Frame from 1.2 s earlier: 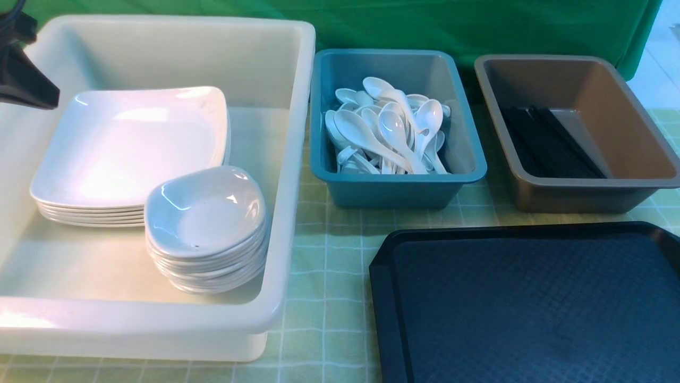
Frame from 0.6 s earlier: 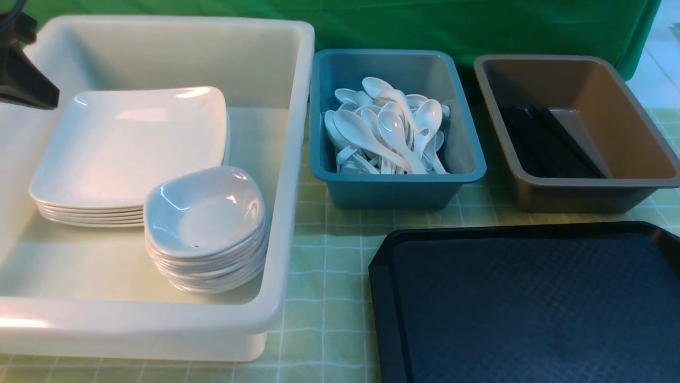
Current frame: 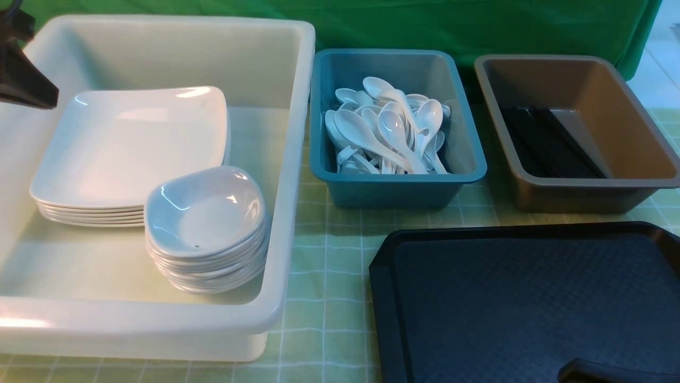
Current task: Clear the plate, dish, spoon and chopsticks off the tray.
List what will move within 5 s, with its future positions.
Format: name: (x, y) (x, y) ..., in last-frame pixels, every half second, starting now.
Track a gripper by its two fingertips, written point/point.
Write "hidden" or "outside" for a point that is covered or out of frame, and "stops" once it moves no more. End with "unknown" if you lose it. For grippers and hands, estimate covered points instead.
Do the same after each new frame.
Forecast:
left gripper: (57, 89)/(54, 106) outside outside outside outside (7, 137)/(6, 161) (113, 161)/(105, 185) (108, 192)/(101, 216) (54, 207)/(53, 230) (1, 243)/(7, 261) (3, 321)/(14, 331)

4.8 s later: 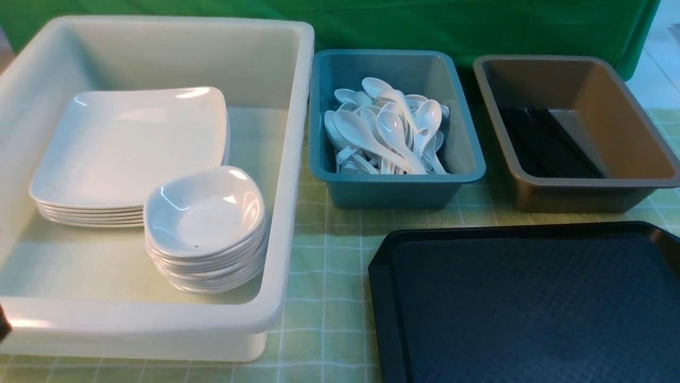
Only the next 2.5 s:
left gripper: (2, 313)/(10, 328) (5, 334)/(20, 335) (2, 339)/(13, 340) stops

